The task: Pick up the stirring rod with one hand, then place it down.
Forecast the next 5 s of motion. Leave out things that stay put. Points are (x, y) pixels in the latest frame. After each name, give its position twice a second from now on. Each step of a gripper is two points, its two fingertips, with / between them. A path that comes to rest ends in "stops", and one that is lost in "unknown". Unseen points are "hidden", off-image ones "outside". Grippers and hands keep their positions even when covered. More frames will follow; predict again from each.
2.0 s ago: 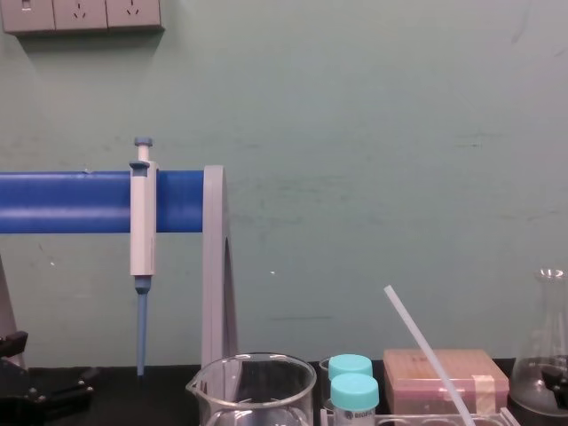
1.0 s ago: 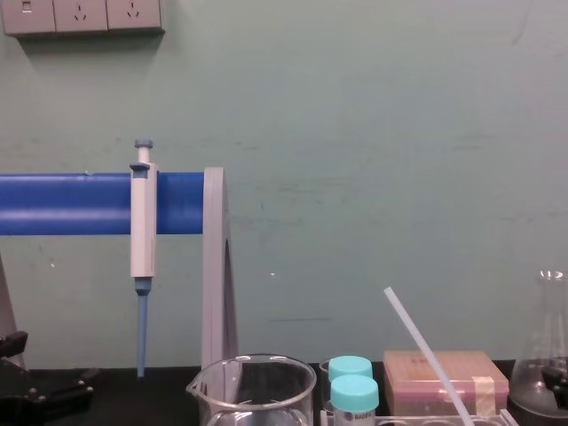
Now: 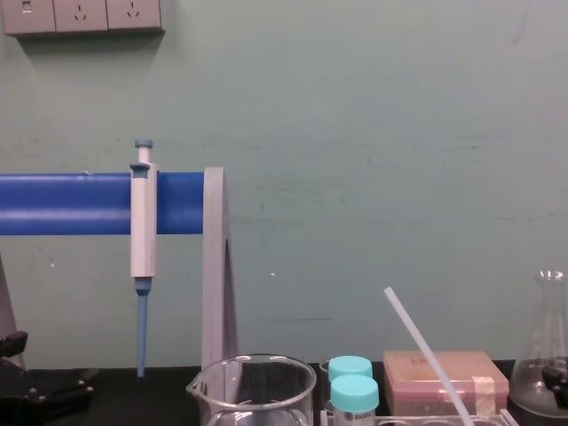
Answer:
right gripper: (546, 375)/(566, 330) (546, 375)/(566, 330) (498, 351)/(558, 299) (437, 340)/(491, 281) (420, 330)/(470, 281) (411, 323)/(455, 285) (403, 325)/(440, 297) (400, 338)/(435, 314) (399, 343)/(433, 320) (400, 341)/(429, 322) (408, 336)/(424, 325)

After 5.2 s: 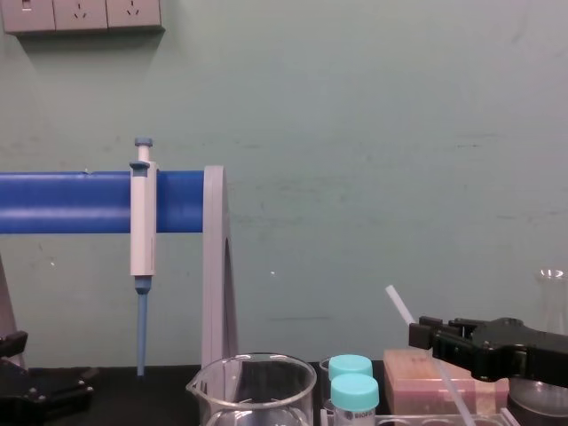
white stirring rod: (448, 388) (451, 388) (451, 380) (446, 337) (459, 296) (477, 256) (487, 265) stops
right gripper: (412, 334)/(422, 327) (417, 333)/(422, 328) (418, 325)/(422, 320) (419, 280)/(425, 274) (440, 237)/(446, 231) (464, 195)/(471, 189) (474, 207)/(481, 200) stops

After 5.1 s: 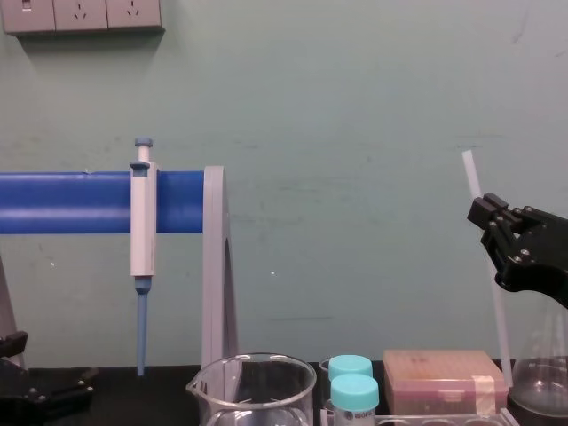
white stirring rod: (488, 269) (488, 269) (488, 269) (488, 269) (480, 272) (465, 281) (462, 290) (458, 300) (458, 311) (463, 330) (465, 351)
right gripper: (475, 209)/(482, 203) (475, 209)/(482, 203) (475, 209)/(482, 203) (474, 209)/(482, 203) (465, 212)/(473, 206) (450, 220)/(458, 213) (446, 229)/(455, 222) (443, 239)/(451, 231) (443, 250)/(451, 243) (447, 269)/(455, 263) (449, 290)/(456, 283)

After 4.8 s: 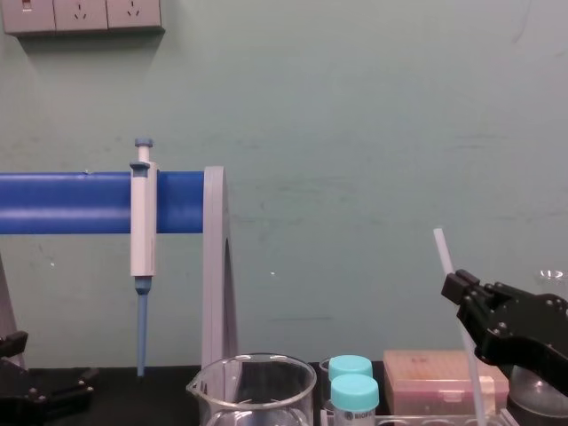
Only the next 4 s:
white stirring rod: (464, 347) (466, 357) (466, 356) (461, 369) (454, 385) stops
right gripper: (448, 286)/(455, 280) (449, 296)/(456, 289) (449, 295)/(456, 289) (438, 297)/(465, 285) (424, 299)/(475, 280) (428, 291)/(488, 273) (466, 260)/(531, 252) (503, 293)/(566, 286) (502, 311)/(566, 303)

